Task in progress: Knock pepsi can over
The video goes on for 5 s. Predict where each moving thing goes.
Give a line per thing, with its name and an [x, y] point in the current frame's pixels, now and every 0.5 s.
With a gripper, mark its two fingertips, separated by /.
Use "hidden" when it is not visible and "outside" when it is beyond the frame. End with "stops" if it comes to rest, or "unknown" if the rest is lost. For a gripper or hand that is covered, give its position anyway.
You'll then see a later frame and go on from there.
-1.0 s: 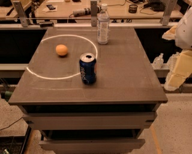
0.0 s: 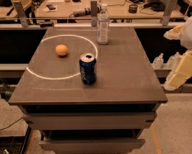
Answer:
robot gripper: [165, 35]/[165, 87] [170, 42]/[168, 93] [167, 48]/[167, 101] [162, 49]/[162, 103] [160, 48]/[158, 103] [148, 49]/[145, 101] [132, 51]/[127, 99] [119, 52]/[111, 96] [106, 53]/[96, 93] [98, 53]/[88, 90] [96, 54]/[85, 86]

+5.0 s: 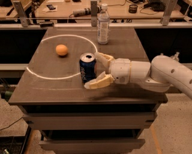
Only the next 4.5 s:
blue pepsi can: [88, 69] [88, 68] [90, 66] [90, 61] [90, 60] [91, 62] [93, 66] [99, 63] [106, 59] [108, 63]
robot gripper: [96, 54]/[85, 86] [93, 59]/[84, 76] [93, 59]/[86, 71] [92, 54]/[88, 67] [90, 52]/[90, 67] [88, 55]/[92, 69] [86, 61]/[97, 73] [93, 58]/[103, 69] [99, 55]/[109, 65] [100, 58]/[110, 68]

